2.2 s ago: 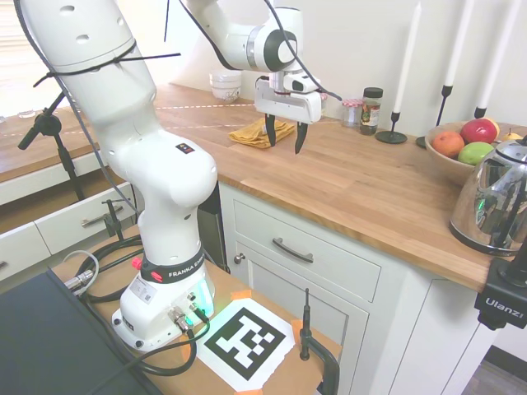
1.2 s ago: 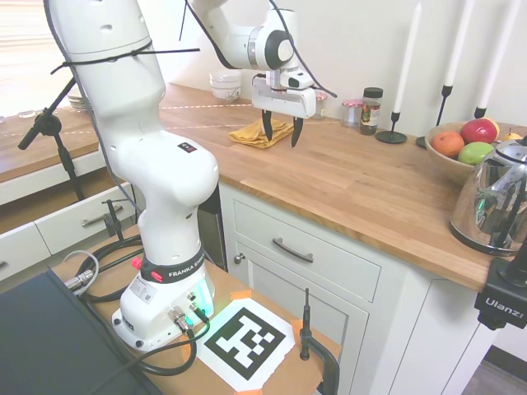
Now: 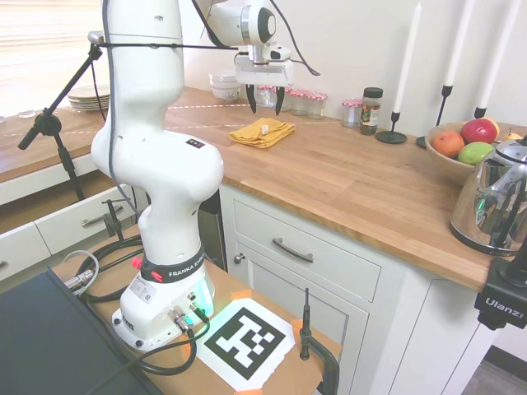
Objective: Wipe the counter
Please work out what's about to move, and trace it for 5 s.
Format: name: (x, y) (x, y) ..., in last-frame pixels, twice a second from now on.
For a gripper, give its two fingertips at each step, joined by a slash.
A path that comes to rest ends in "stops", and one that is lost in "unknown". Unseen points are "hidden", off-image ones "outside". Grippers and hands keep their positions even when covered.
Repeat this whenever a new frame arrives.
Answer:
yellow cloth: (262, 133) (262, 133) (262, 133) (262, 133) (263, 133) (265, 133) (266, 133) (267, 133) (282, 137) (315, 147) (349, 159)
gripper: (278, 111)/(257, 109) (280, 116)/(260, 114) (277, 123)/(257, 122) (278, 130)/(258, 129) (278, 130)/(259, 129) (274, 130)/(261, 130) (269, 130)/(265, 130) (267, 130)/(267, 130) (278, 133)/(278, 133) (316, 145)/(316, 145) (351, 159)/(351, 159)

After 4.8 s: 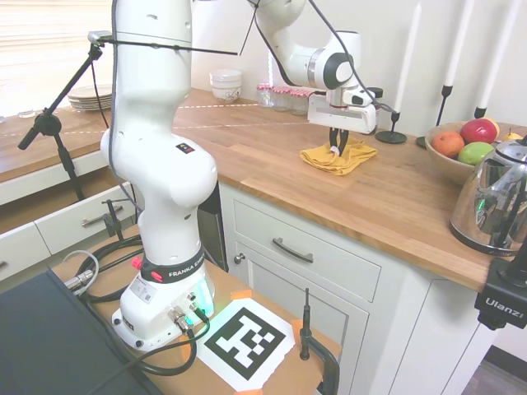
yellow cloth: (339, 155) (363, 166) (353, 164) (321, 154) (288, 144) (265, 136) (259, 135) stops
gripper: (337, 153)/(337, 153) (365, 166)/(365, 166) (368, 168)/(368, 168) (327, 155)/(327, 155) (286, 143)/(285, 143) (264, 134)/(264, 134) (258, 133)/(257, 133) (258, 133)/(258, 133) (262, 134)/(257, 133) (269, 135)/(256, 133) (272, 134)/(253, 132)

